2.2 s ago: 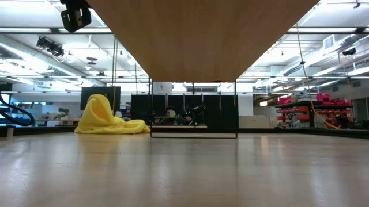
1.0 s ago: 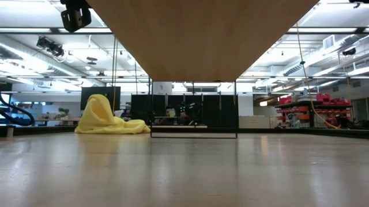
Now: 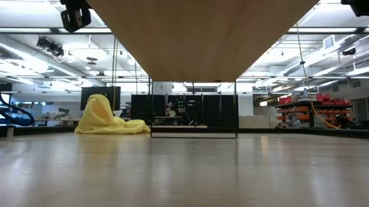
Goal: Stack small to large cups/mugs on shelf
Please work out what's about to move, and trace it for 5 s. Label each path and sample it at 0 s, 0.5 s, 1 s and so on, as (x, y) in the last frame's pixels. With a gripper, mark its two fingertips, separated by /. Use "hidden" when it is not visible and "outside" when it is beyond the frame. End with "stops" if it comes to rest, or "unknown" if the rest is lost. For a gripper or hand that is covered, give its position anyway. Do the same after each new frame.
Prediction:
robot's left gripper: (110, 8)/(110, 5) (110, 8)/(110, 5) (111, 7)/(111, 5) (120, 10)/(120, 8) (125, 16)/(126, 15) (126, 17)/(126, 16) (128, 20)/(128, 19) stops

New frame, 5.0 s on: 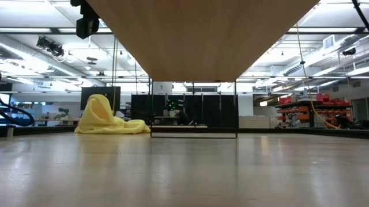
robot's left gripper: (128, 20)/(129, 19) (128, 20)/(128, 19) (128, 20)/(128, 18) outside outside outside outside outside outside outside outside

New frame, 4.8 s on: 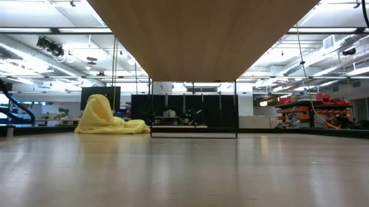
pink cup: hidden hidden hidden hidden (1, 13) (3, 21) hidden hidden hidden hidden hidden

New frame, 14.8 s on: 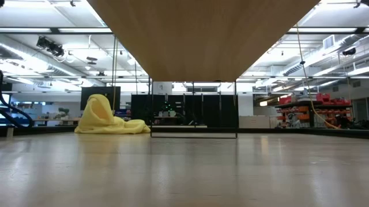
robot's left gripper: outside outside outside outside outside outside outside outside (36, 4)/(32, 1) (35, 7)/(33, 5) (36, 7)/(32, 4)
robot's right gripper: outside outside outside outside outside outside outside outside (276, 36)/(276, 37) (276, 43)/(276, 44) (276, 43)/(276, 44)

